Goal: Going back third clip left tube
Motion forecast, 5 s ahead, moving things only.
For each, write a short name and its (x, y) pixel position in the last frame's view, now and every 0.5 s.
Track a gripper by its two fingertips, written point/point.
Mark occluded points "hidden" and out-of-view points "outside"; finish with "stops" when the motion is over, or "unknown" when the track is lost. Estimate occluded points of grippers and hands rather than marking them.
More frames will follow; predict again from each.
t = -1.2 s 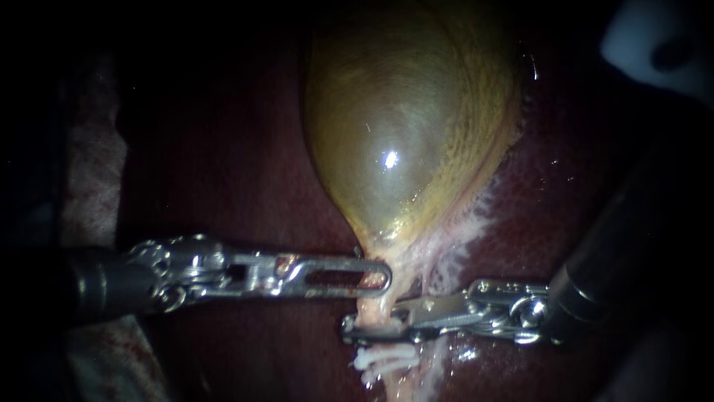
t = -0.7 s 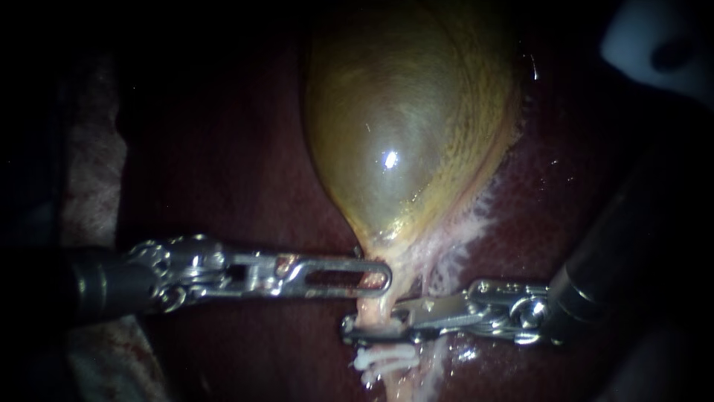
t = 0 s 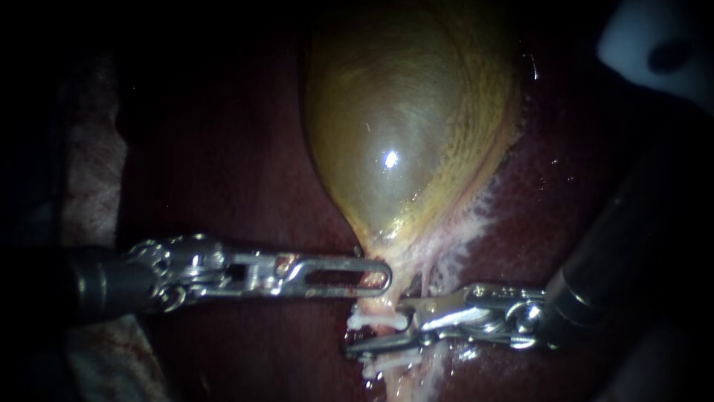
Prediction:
white surgical clip: (377, 319) (382, 319) (379, 320) (377, 320) (376, 322) (376, 322) (376, 322) (376, 322) (376, 322) (385, 321) (401, 320)
left gripper: (392, 278)/(387, 272) (392, 278)/(387, 272) (392, 279)/(387, 273) (392, 279)/(387, 273) (392, 279)/(387, 274) (392, 279)/(387, 273) (392, 278)/(387, 272) (392, 277)/(387, 272) (391, 277)/(386, 271) (400, 277)/(396, 272) (416, 278)/(412, 272)
right gripper: (356, 308)/(346, 353) (369, 308)/(360, 351) (366, 308)/(356, 352) (363, 308)/(352, 353) (378, 307)/(364, 354) (400, 303)/(390, 348) (428, 293)/(425, 341) (460, 272)/(454, 329) (474, 261)/(465, 321) stops

